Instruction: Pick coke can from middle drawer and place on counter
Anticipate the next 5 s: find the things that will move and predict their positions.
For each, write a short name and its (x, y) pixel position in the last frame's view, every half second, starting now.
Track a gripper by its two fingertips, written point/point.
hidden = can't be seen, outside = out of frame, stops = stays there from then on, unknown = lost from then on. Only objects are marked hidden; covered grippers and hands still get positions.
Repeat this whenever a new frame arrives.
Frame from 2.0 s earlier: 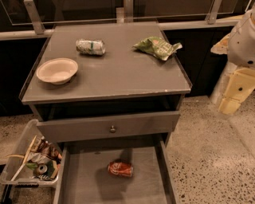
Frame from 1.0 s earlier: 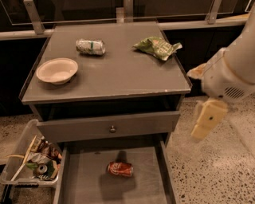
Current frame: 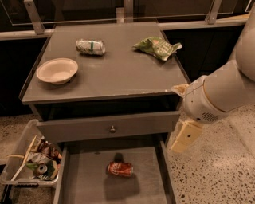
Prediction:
robot gripper with yellow fingers: (172, 88)/(175, 151) (167, 101)/(170, 159) (163, 113)/(164, 167) (161, 123)/(162, 173) (160, 128)/(160, 175) (154, 134)/(156, 179) (145, 143)/(151, 186) (143, 144)/(149, 187) (136, 149)/(143, 190) (132, 149)/(136, 189) (130, 149)/(130, 188)

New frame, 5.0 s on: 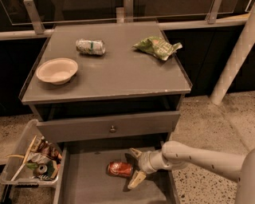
red coke can: (120, 169) (120, 169) (120, 169) (120, 169) (121, 170) (127, 169) (134, 166) (144, 154) (153, 140) (153, 138) (157, 132)
robot gripper with yellow fingers: (130, 149)/(130, 188) (129, 153)/(124, 189) (126, 157)/(121, 186) (124, 161)/(121, 180) (124, 162)/(122, 179) (130, 160)/(129, 178) (136, 156)/(137, 176) (146, 144)/(147, 164) (155, 130)/(157, 150) (155, 128)/(157, 149) (158, 121)/(161, 143)

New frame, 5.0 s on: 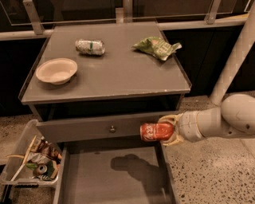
red coke can: (157, 132) (161, 116) (164, 94) (156, 86) (142, 69) (134, 67) (131, 65) (126, 60) (126, 58) (126, 56) (130, 54)
robot gripper with yellow fingers: (158, 121)/(161, 143) (162, 104)/(165, 128) (165, 80)/(168, 108) (158, 72)/(161, 100) (144, 56)/(147, 82) (138, 56)/(137, 81) (135, 55)/(133, 80) (131, 49)/(128, 73) (132, 48)/(127, 71) (132, 47)/(127, 68) (137, 46)/(131, 66)

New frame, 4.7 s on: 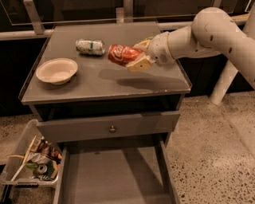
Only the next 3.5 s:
red coke can: (126, 56) (133, 54) (139, 52) (133, 60) (126, 67) (126, 64) (126, 65) (126, 66)
robot gripper with yellow fingers: (133, 47)/(127, 67) (140, 46)/(133, 65) (147, 45)/(139, 62) (140, 53)/(134, 71) (135, 58)/(129, 76) (135, 55)/(129, 75) (133, 56)/(128, 75) (132, 57)/(127, 76)

